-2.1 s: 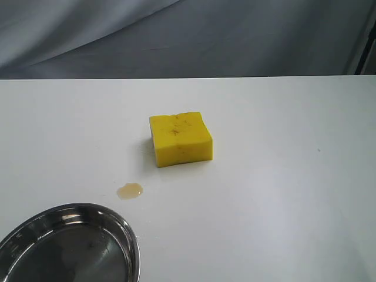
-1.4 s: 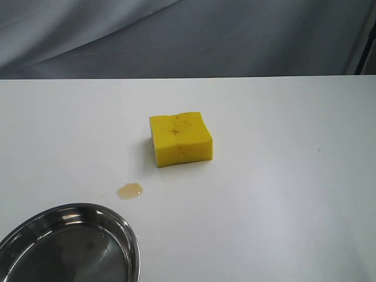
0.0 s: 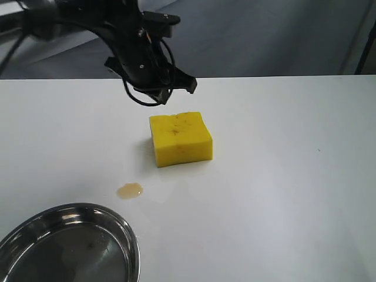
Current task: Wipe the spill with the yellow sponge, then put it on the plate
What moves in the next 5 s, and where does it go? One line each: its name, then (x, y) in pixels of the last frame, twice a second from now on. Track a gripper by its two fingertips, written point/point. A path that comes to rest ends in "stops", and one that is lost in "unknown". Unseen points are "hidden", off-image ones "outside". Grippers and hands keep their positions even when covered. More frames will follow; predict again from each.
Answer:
yellow sponge: (181, 139) (181, 140) (177, 137) (165, 145) (149, 181) (119, 175) (115, 172) (183, 185) (121, 166) (149, 182) (156, 186)
robot's left gripper: (165, 100)/(165, 100) (170, 127)/(186, 133) (174, 137)/(175, 138) (164, 119)/(165, 119) (143, 175)/(144, 176) (106, 170)/(107, 170) (103, 165)/(104, 165) (180, 183)/(180, 183) (100, 167)/(100, 167) (149, 188)/(150, 189) (152, 196)/(153, 196)

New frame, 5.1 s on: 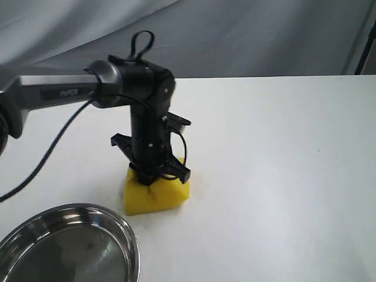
yellow sponge: (156, 186) (136, 180) (190, 196) (206, 172) (169, 155) (149, 155) (204, 189) (149, 155) (180, 176) (225, 186) (185, 188)
robot's left gripper: (145, 193)/(146, 193) (129, 188)/(130, 188) (179, 203)/(179, 203) (220, 172)/(220, 172) (133, 146)/(134, 146) (142, 155)/(143, 155) (218, 206)/(218, 207) (133, 154)/(133, 154) (165, 168)/(166, 168) (225, 203)/(225, 203) (198, 117)/(199, 118)

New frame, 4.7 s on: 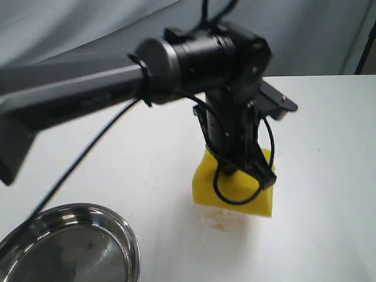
yellow sponge: (235, 180) (151, 194) (86, 221) (67, 255) (73, 262) stops
robot's left gripper: (231, 175)/(231, 176) (156, 138)/(157, 138) (78, 209)/(78, 210) (61, 257)/(62, 257) (54, 252)/(81, 268) (70, 137)/(71, 137) outside outside outside stops

